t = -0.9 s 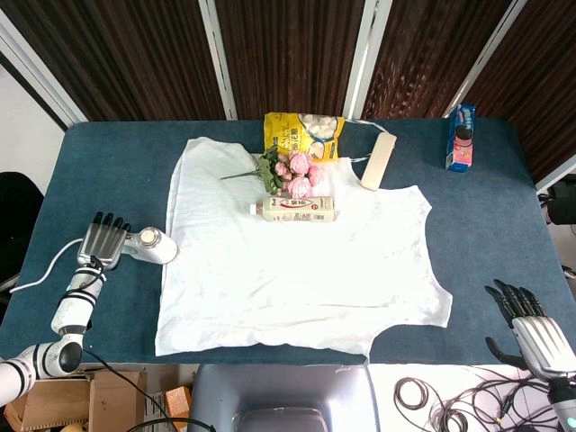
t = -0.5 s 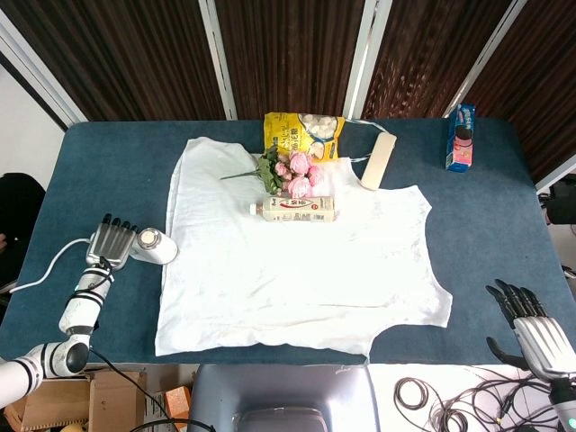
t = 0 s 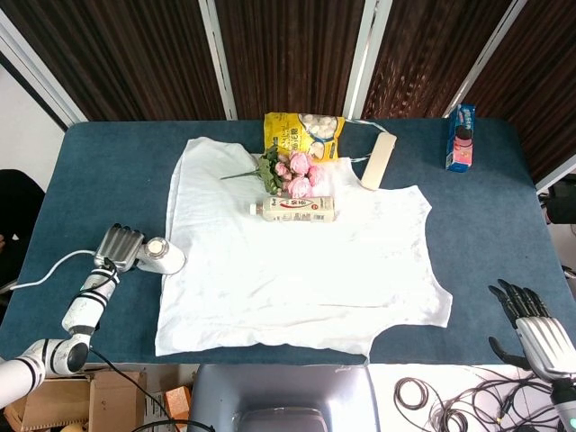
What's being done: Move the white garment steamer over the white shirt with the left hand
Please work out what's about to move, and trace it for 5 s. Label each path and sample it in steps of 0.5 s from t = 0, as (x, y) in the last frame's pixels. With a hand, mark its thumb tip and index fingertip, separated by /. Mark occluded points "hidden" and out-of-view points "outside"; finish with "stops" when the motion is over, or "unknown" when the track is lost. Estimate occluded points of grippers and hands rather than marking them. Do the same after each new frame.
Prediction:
white garment steamer: (145, 256) (156, 260) (154, 250) (184, 246) (220, 255) (215, 251) (193, 235) (210, 247) (233, 269) (216, 256) (181, 225)
left robot hand: (138, 258)/(144, 239) (143, 265)/(153, 244) (141, 261)/(147, 236) (171, 255)/(175, 229) (209, 263)/(214, 239) (207, 259)/(211, 236) (186, 245)/(188, 221) (201, 256)/(203, 232) (223, 278)/(229, 254) (206, 265)/(212, 241) (173, 236)/(175, 212)

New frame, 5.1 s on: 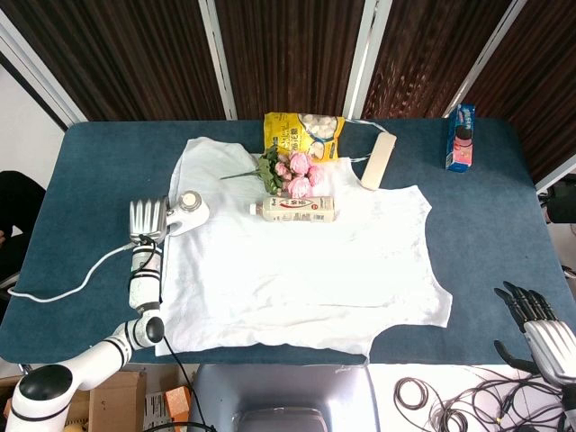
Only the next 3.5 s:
white garment steamer: (175, 219) (196, 233) (186, 249) (173, 258) (179, 266) stops
left robot hand: (167, 230)/(167, 206) (185, 244)/(187, 217) (175, 260)/(180, 233) (163, 266)/(171, 242) (169, 270)/(185, 240) (168, 269)/(187, 224) (157, 279)/(163, 225) (140, 293)/(136, 234)

